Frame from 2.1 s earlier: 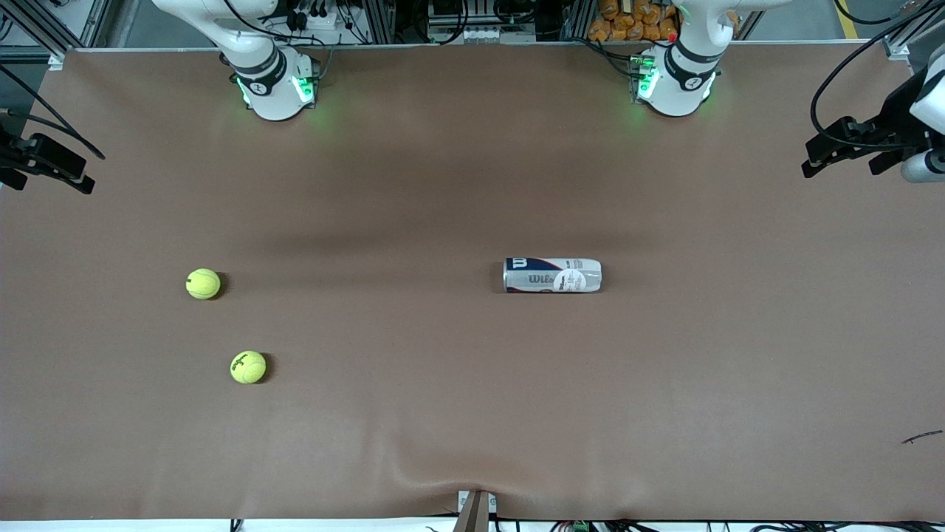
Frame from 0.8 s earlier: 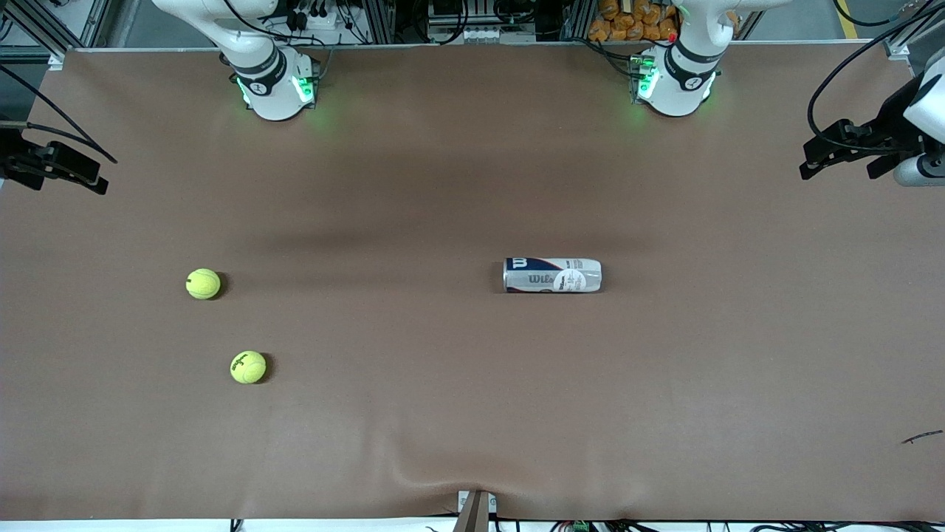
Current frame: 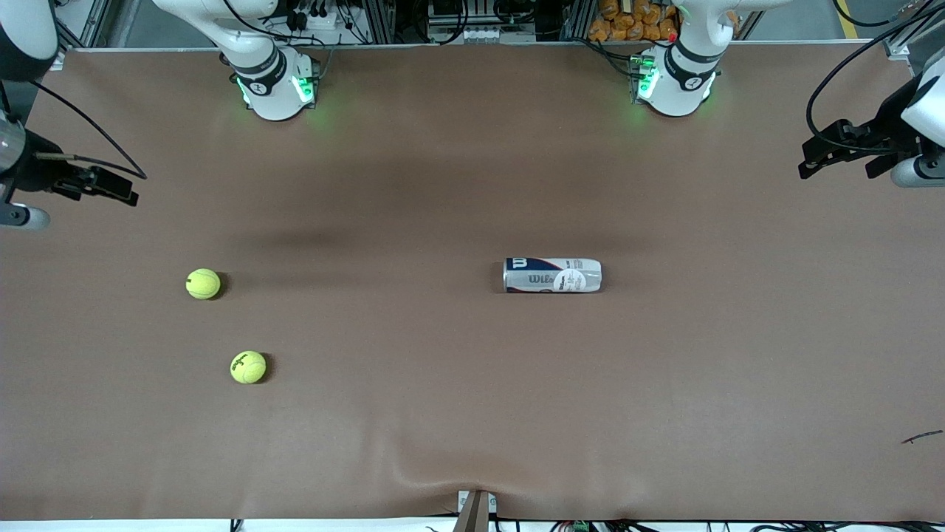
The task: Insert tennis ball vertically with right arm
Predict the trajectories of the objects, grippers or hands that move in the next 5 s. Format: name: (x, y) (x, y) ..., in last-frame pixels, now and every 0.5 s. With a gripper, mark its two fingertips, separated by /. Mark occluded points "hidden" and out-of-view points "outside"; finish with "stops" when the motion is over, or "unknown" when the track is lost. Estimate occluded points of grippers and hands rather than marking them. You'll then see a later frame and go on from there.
robot's left gripper: (803, 174)/(865, 173) (802, 174)/(864, 172) (785, 181)/(843, 181) (717, 196)/(772, 203) (649, 201)/(697, 220) (584, 190)/(617, 226) (563, 233)/(570, 277) (543, 245)/(542, 285) (540, 250)/(535, 288) (544, 253)/(540, 290) (547, 257)/(543, 293)
robot's right gripper: (81, 195)/(133, 200) (105, 222)/(151, 228) (133, 239)/(174, 246) (128, 242)/(170, 249) (94, 269)/(141, 270) (94, 266)/(141, 266) (120, 260)/(165, 260) (156, 272)/(195, 274) (178, 279)/(214, 284) (182, 281)/(218, 287) (189, 282)/(216, 286)

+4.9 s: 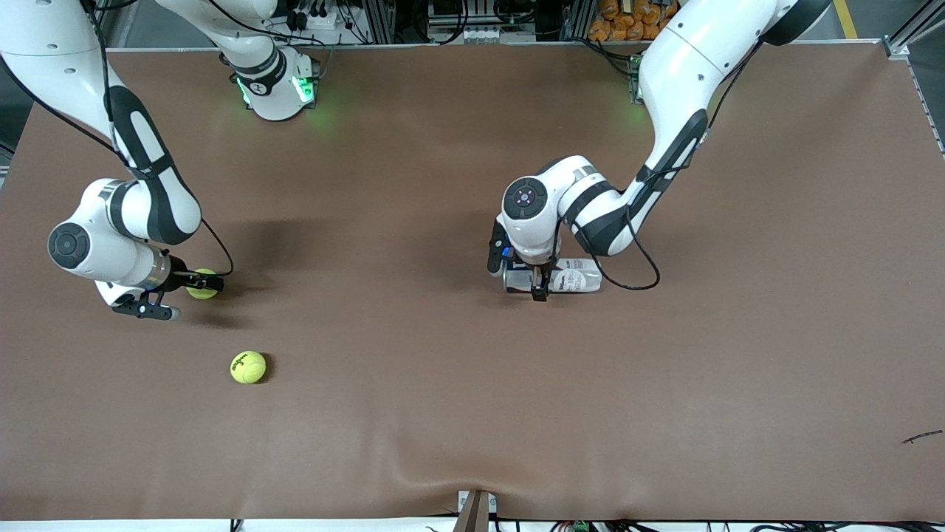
yellow tennis ball: (204, 284) (197, 283) (152, 279) (162, 274) (172, 268) (201, 257) (232, 246) (290, 228) (338, 221) (361, 222) (375, 226)
white and blue tennis ball can: (552, 275) (552, 278) (549, 281) (532, 278) (516, 275) (490, 271) (463, 268) (433, 258) (412, 247) (406, 242) (405, 242)
robot's left gripper: (548, 256)/(544, 292) (548, 261)/(544, 296) (543, 268)/(540, 293) (518, 257)/(514, 281) (510, 261)/(504, 285) (489, 261)/(482, 285) (464, 260)/(458, 284) (436, 255)/(433, 277) (406, 236)/(404, 257) (398, 233)/(398, 254) (398, 233)/(398, 254)
robot's right gripper: (185, 281)/(218, 286) (185, 283)/(211, 285) (138, 279)/(168, 280) (134, 272)/(164, 273) (157, 268)/(190, 270) (187, 255)/(220, 260) (216, 239)/(248, 252) (278, 217)/(307, 236) (325, 214)/(355, 231) (371, 201)/(401, 216) (376, 201)/(405, 216)

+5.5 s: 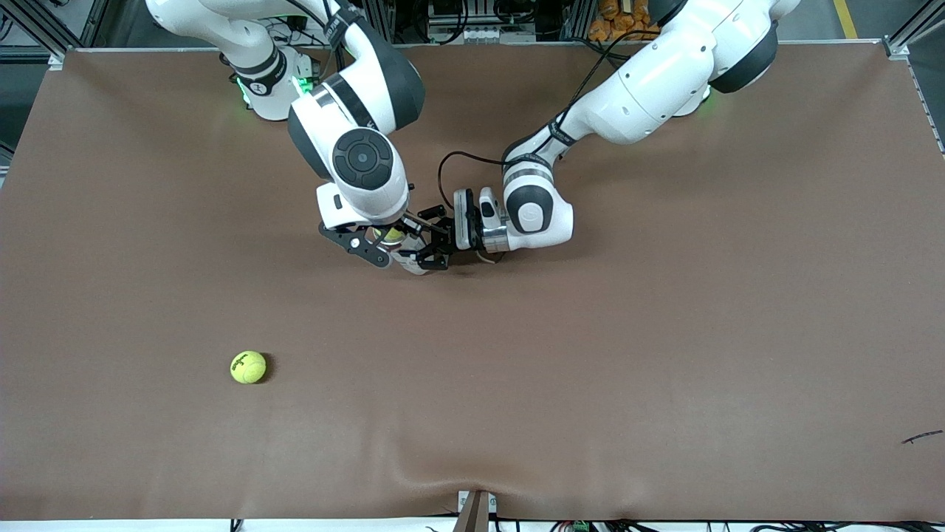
yellow tennis ball: (390, 229) (394, 228) (408, 219) hidden hidden hidden hidden hidden hidden hidden hidden
yellow tennis ball: (248, 366) (248, 366) (248, 366) (248, 366) (248, 366) (248, 367) (249, 367) (249, 368) (248, 364) (256, 322) (301, 263)
robot's right gripper: (376, 213)/(404, 229) (371, 212)/(410, 235) (343, 216)/(384, 239) (340, 207)/(383, 227) (236, 271)/(277, 297) (230, 321)/(266, 342) (220, 350)/(257, 366) (232, 357)/(267, 372) (238, 361)/(263, 372) (232, 312)/(263, 323) (309, 245)/(341, 257)

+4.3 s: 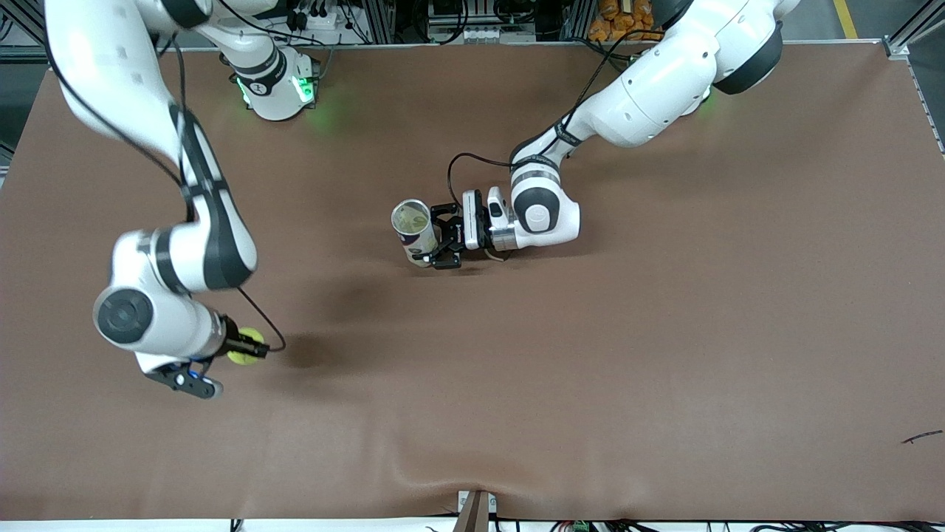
yellow tennis ball: (245, 346) (283, 272) (343, 243) (403, 213) (408, 215) (410, 220) (413, 227) stops
robot's left gripper: (412, 226)/(413, 257) (412, 226)/(413, 256) (412, 225)/(413, 256) (412, 225)/(413, 256) (412, 225)/(413, 256) (412, 225)/(413, 256) (414, 223)/(415, 257) (419, 222)/(420, 259) (430, 214)/(433, 251) (461, 215)/(459, 253) (506, 224)/(500, 262)
robot's right gripper: (231, 335)/(259, 346) (275, 260)/(307, 271) (368, 212)/(397, 228) (395, 188)/(421, 206) (397, 195)/(423, 213) (390, 193)/(427, 219) (368, 203)/(406, 229) (276, 241)/(321, 259) (190, 268)/(237, 274) (140, 234)/(190, 232) (77, 195)/(131, 189)

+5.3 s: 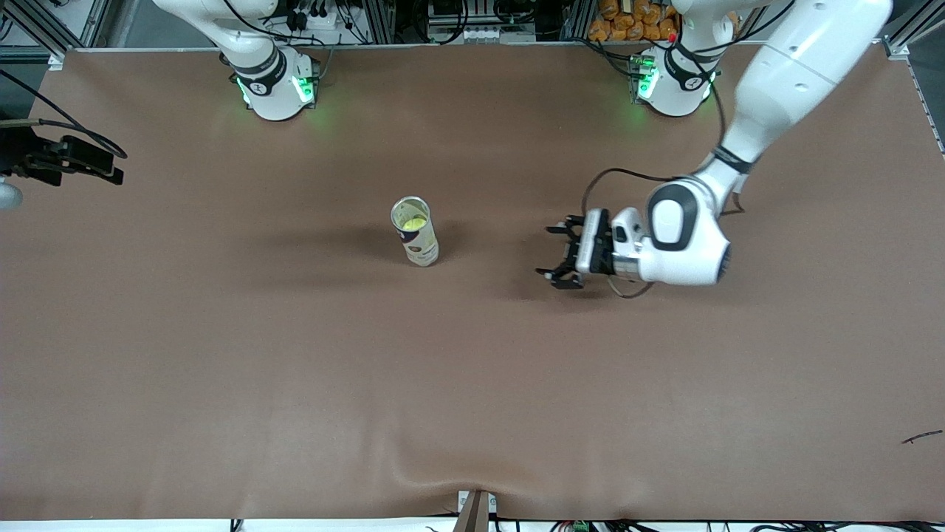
robot's left gripper: (544, 231)/(536, 270) (598, 239)/(588, 279) (646, 230)/(643, 274) (666, 212)/(686, 253) (665, 222)/(706, 248) (668, 217)/(717, 234) (718, 215)/(773, 225) (754, 188)/(814, 189) (770, 172)/(832, 169) (799, 178)/(859, 172) (814, 173)/(874, 166)
robot's right gripper: (64, 180)/(120, 179) (52, 175)/(114, 175) (46, 176)/(108, 177) (36, 176)/(97, 177) stops

